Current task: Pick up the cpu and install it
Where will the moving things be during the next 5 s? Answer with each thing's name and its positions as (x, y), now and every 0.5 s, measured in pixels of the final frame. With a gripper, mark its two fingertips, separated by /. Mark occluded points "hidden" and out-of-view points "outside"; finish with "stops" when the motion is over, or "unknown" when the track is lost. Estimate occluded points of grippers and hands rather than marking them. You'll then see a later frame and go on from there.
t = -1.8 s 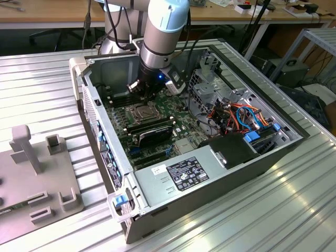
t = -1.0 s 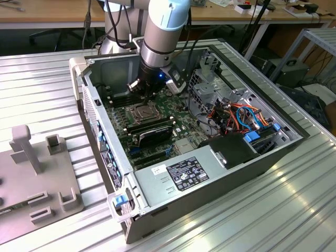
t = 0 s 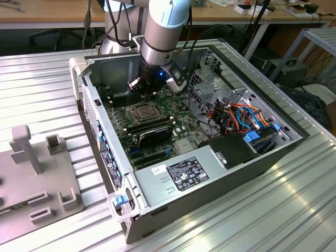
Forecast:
gripper: (145, 99)/(145, 99) (144, 99)/(144, 99) (140, 100)/(140, 100) stops

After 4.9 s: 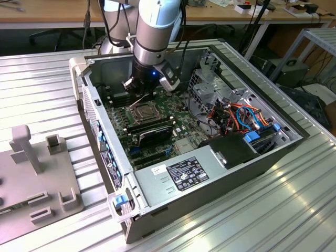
gripper: (141, 98)/(140, 98) (141, 98)/(140, 98) (141, 97)/(141, 97) (138, 97)/(138, 97) (133, 98)/(133, 98) (133, 96)/(133, 96) (134, 96)/(134, 96) (134, 97)/(134, 97) (135, 97)/(135, 97) (137, 96)/(137, 96) (140, 96)/(139, 96)

